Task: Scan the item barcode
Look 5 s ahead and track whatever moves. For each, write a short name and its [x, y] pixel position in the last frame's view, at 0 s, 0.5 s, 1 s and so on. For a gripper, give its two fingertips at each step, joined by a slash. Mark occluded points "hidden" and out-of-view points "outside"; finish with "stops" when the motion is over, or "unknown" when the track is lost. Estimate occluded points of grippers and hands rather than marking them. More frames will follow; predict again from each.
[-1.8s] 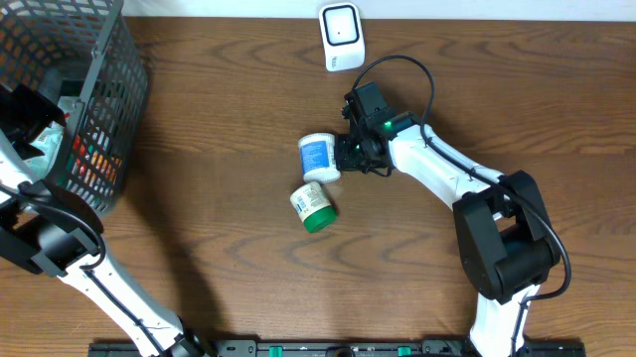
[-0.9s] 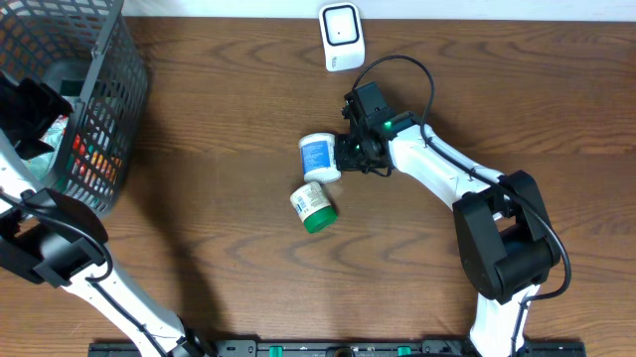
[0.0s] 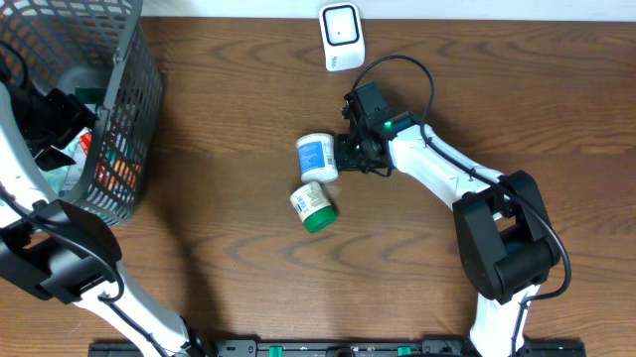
small orange packet: [115, 172] [115, 172] [115, 172] [111, 174] [106, 177] [95, 174] [61, 144] [26, 114] [62, 112] [169, 151] [239, 178]
robot's left gripper: [75, 163]/[102, 136] [47, 159]/[76, 128] [57, 168]/[86, 138] [92, 189]/[118, 161] [114, 180]/[116, 178] [83, 166]/[84, 164] [60, 145]/[60, 144] outside [54, 66]/[56, 64] [207, 131]/[209, 130] [239, 146]/[241, 146]
robot's right gripper: [340, 160]/[343, 160] [335, 160]/[347, 160] [331, 160]/[351, 160] [331, 160]/[351, 160] [331, 159]/[351, 160] [331, 159]/[351, 160] [334, 161]/[353, 161] [365, 118]/[383, 121] [427, 95]/[445, 102] [432, 100]/[450, 107] [432, 100]/[450, 107]

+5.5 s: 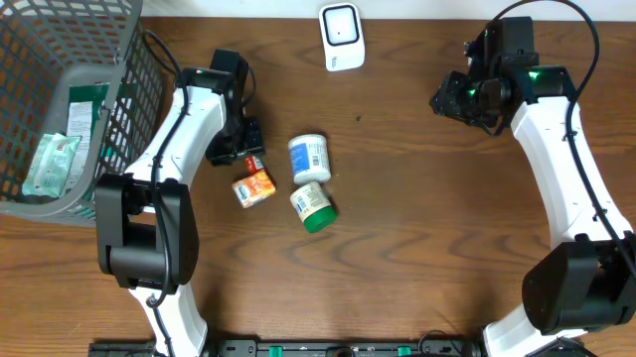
light teal wipes packet: [52, 165] [52, 165] [52, 165] [52, 165] [52, 165] [52, 165] [54, 167] [54, 167] hidden [202, 52] [345, 152]
robot's left gripper: [229, 162]/[255, 155] [216, 130]/[248, 121] [78, 60]/[112, 36] [11, 108]/[37, 78] [38, 143]/[66, 123] [46, 163]/[75, 148] [57, 166]/[70, 160] [48, 152]/[50, 151] outside [267, 72]/[269, 72] [403, 171]/[405, 171]
robot's right gripper: [432, 101]/[450, 107] [431, 100]/[450, 107] [424, 102]/[444, 108] [415, 103]/[436, 109] [413, 102]/[435, 108] [411, 113]/[432, 119] [411, 111]/[431, 117] [410, 111]/[431, 117] [411, 110]/[432, 116] [500, 105]/[519, 122] [532, 113]/[552, 133]

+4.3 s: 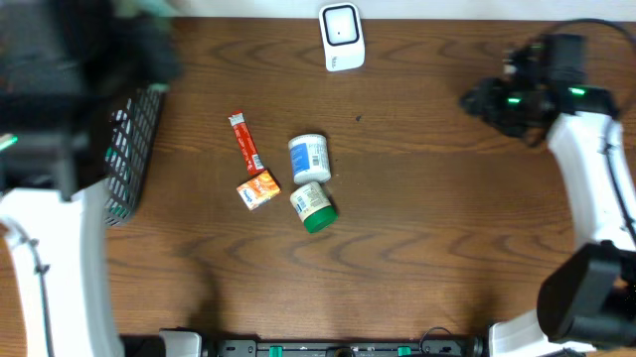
light teal wipes packet: [144, 12] [288, 112] [403, 193] [405, 195] [405, 195] [402, 195] [401, 194] [401, 194] [400, 194] stops
robot's left gripper: [160, 37]/[163, 36] [373, 141]/[375, 142] [409, 196]/[421, 204] [398, 144]/[412, 150] [384, 167]/[385, 167] [391, 197]/[392, 198] [389, 197]/[391, 197] [389, 198]/[391, 198] [384, 199]/[385, 199] [380, 196]/[382, 197] [330, 106]/[359, 111]
robot's right gripper: [461, 100]/[481, 113] [529, 110]/[549, 130] [533, 114]/[553, 134] [515, 138]/[528, 150] [455, 185]/[455, 185] [428, 201]/[428, 201] [418, 185]/[418, 185] [417, 197]/[417, 197] [422, 206]/[423, 207] [439, 209]/[441, 210] [436, 158]/[455, 165]

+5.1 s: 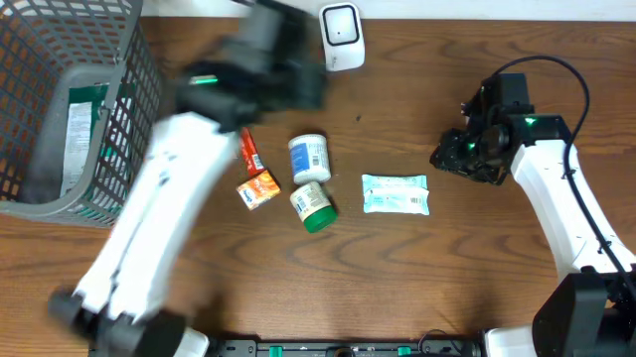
large green and white 3M package: [89, 142] [89, 142] [89, 142] [89, 142] [89, 142] [99, 143] [102, 143] [103, 144] [98, 130] [65, 89] [89, 69]
robot's left gripper: [280, 75]/[315, 76] outside/[6, 47] outside/[11, 91] [33, 146]/[70, 119] [53, 170]/[87, 143] [80, 165]/[95, 151] [92, 160]/[100, 152] [98, 168]/[109, 154] [113, 154]/[113, 153] [30, 84]/[31, 82] [16, 75]/[17, 74]
robot's right gripper: [432, 159]/[452, 166] [421, 162]/[445, 168] [417, 161]/[443, 167] [416, 161]/[443, 167] [416, 161]/[443, 167] [416, 160]/[443, 166] [416, 159]/[442, 165] stops

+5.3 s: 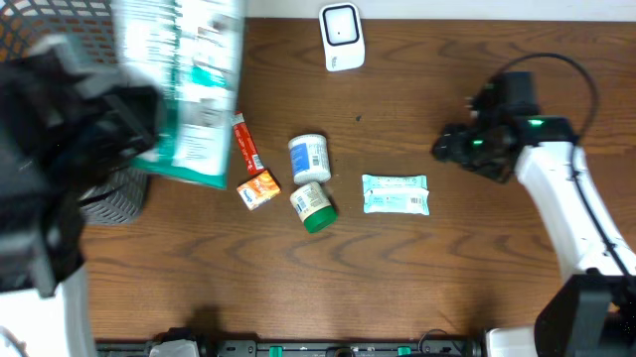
large green and white 3M package: [181, 84] [367, 121] [414, 184] [417, 199] stops
robot's left gripper: [160, 97]/[162, 96] [340, 133]/[342, 132] [387, 187]/[389, 187] [374, 183]/[403, 183] [286, 132]/[318, 128] [173, 154]/[206, 138] [189, 151]/[191, 151] [169, 162]/[210, 142] stops
robot's right gripper: [434, 148]/[465, 160] [513, 151]/[541, 176] [512, 151]/[540, 176] [496, 153]/[525, 176] [438, 183]/[469, 197] [412, 157]/[453, 162] [398, 160]/[439, 164] [382, 172]/[413, 171] [357, 187]/[404, 179] [336, 193]/[379, 182] [331, 203]/[375, 189]

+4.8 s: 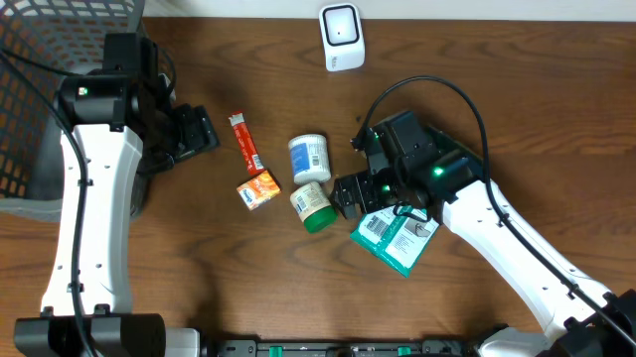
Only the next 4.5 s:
white bottle with blue label: [310, 159] [310, 159] [310, 159] [310, 159] [310, 159] [311, 159] [313, 160] [314, 159] [336, 146] [376, 135]
robot's right gripper: [332, 199]/[374, 186] [314, 172]/[362, 154] [311, 167]/[361, 157] [308, 124]/[360, 116] [290, 136]/[335, 128] [289, 149]/[332, 145] [293, 150]/[329, 146] [295, 148]/[327, 145] [308, 125]/[341, 120] [334, 106]/[381, 103]

